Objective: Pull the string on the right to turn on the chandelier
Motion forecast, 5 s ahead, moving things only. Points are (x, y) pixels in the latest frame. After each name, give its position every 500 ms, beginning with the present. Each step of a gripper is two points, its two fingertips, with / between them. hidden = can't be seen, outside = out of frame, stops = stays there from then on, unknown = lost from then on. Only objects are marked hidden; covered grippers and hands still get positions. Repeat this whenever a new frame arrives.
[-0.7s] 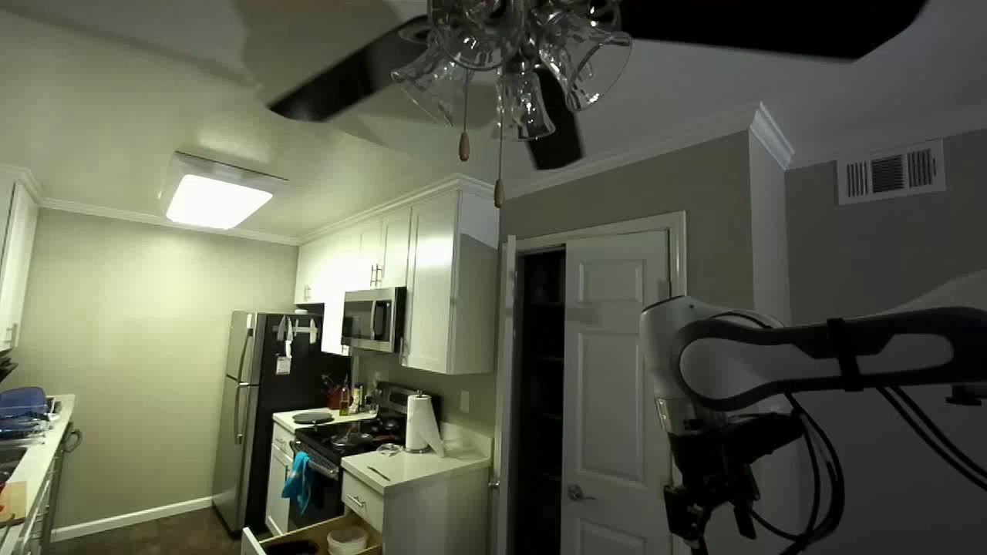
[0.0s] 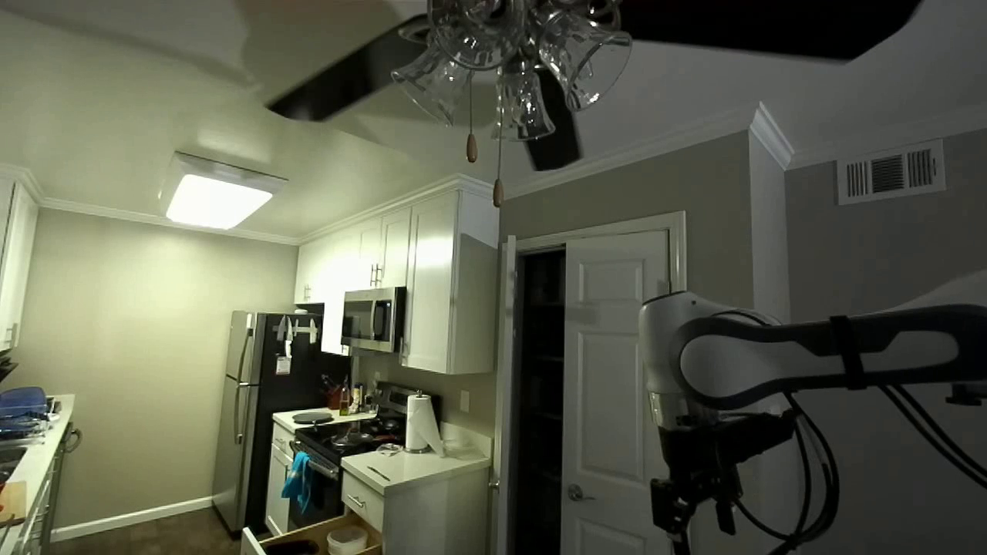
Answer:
black robot gripper: (683, 553)/(729, 532) (622, 471)/(660, 463) (562, 389)/(591, 394) (515, 315)/(541, 330) (497, 256)/(530, 273) (485, 207)/(523, 228) (480, 183)/(519, 207) (476, 176)/(517, 197) (480, 181)/(512, 196) (488, 191)/(505, 198) (495, 200)/(507, 204)

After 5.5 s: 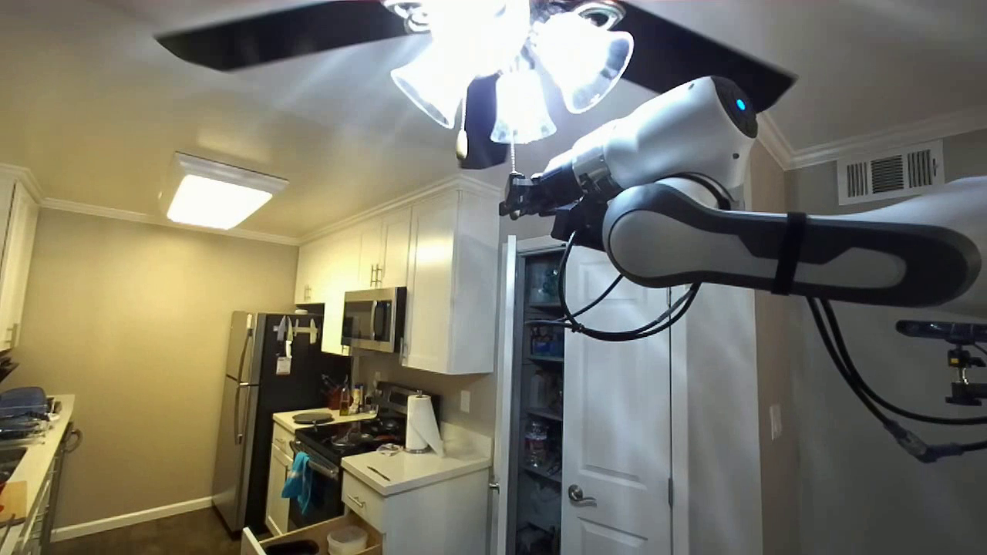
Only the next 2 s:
long pull chain with wooden knob: (514, 185) (508, 158) (493, 174) stops
black robot gripper: (501, 210)/(514, 213) (503, 254)/(530, 256) (509, 324)/(554, 322) (518, 347)/(564, 345) (526, 367)/(574, 364)

